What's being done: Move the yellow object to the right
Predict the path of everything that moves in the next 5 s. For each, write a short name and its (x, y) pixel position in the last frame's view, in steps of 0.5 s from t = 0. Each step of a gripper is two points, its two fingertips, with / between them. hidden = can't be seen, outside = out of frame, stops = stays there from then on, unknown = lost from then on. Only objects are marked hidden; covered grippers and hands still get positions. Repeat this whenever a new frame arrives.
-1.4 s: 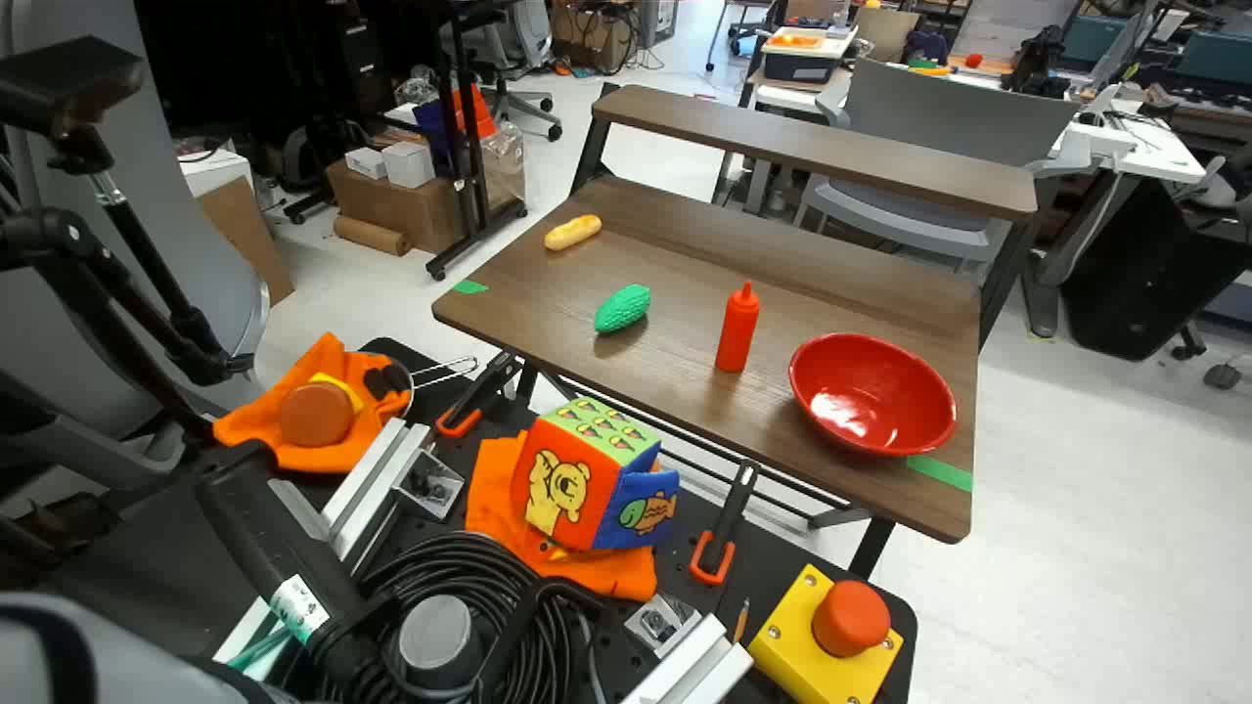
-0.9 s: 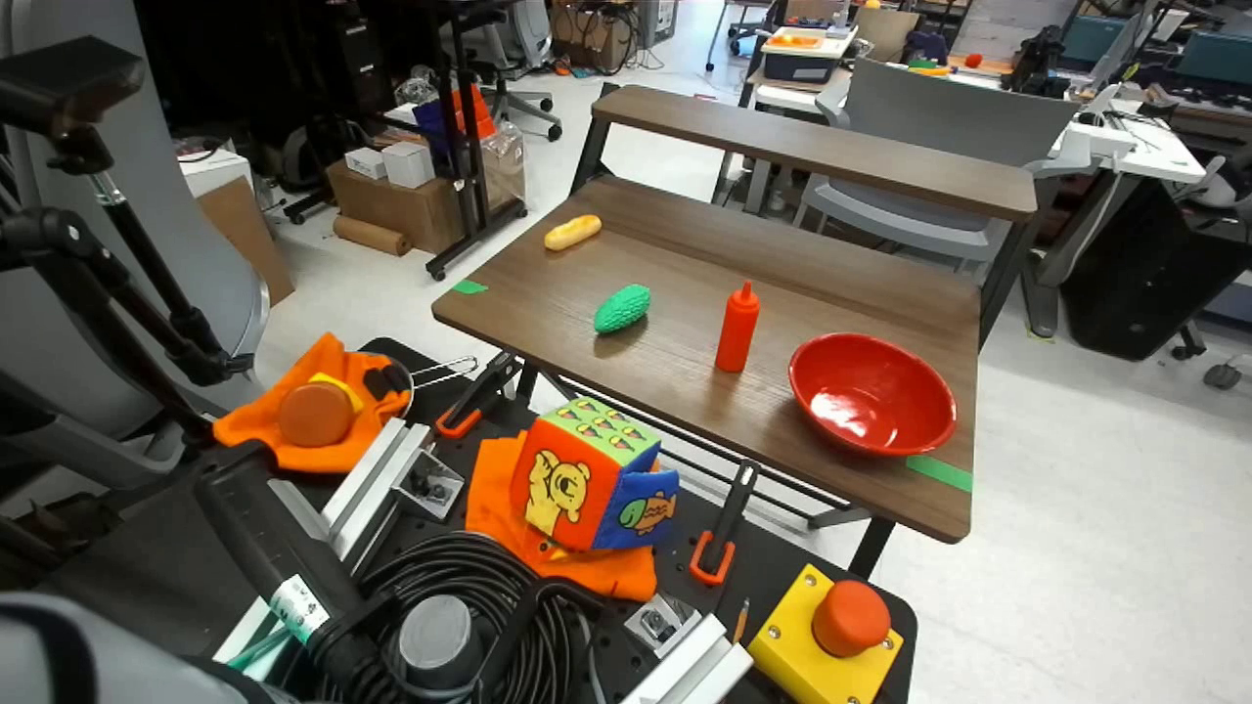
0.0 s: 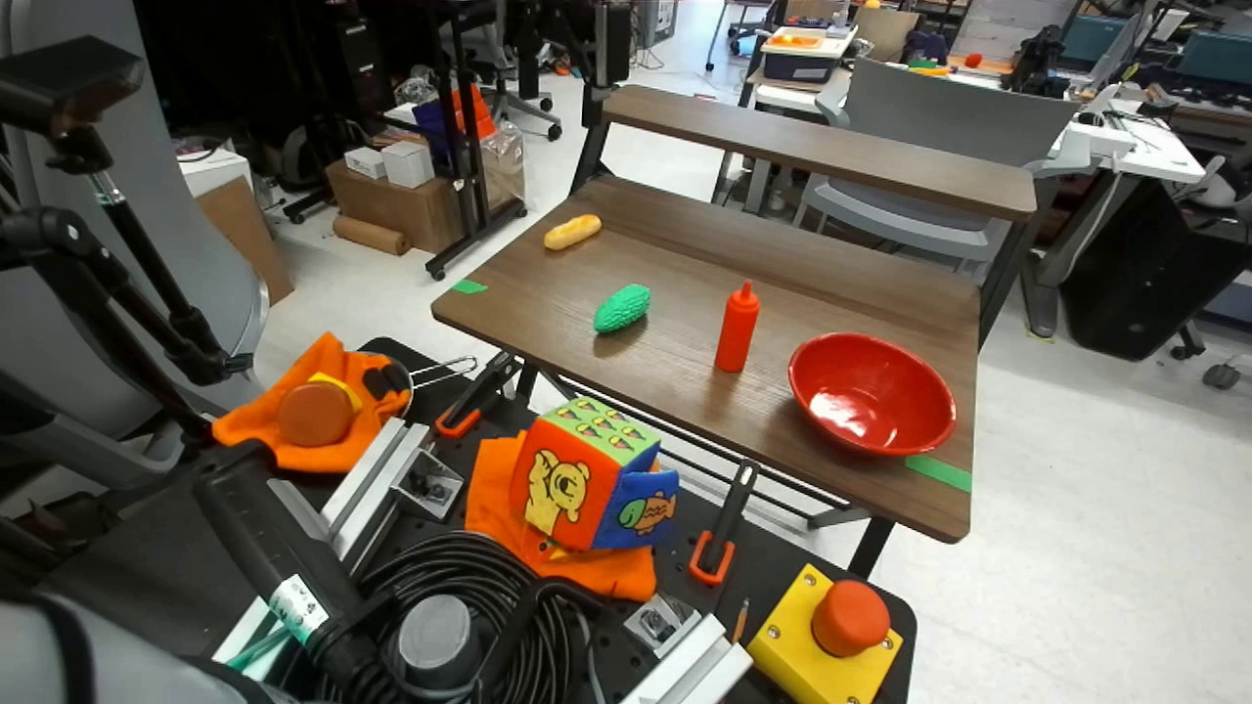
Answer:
yellow toy bread roll: (573, 233) (573, 233) (573, 233) (573, 233) (573, 233) (576, 216) (615, 175) (697, 216) (739, 269) (751, 297) (751, 297)
gripper: (590, 126)/(533, 102) (590, 173)/(544, 149) (598, 193)/(558, 173) (585, 224)/(549, 208) (587, 244)/(559, 233) (579, 232)/(566, 227) (607, 173)/(593, 168) (711, 223)/(691, 218) (757, 294)/(734, 289) (768, 298)/(734, 294) (776, 229)/(719, 222)

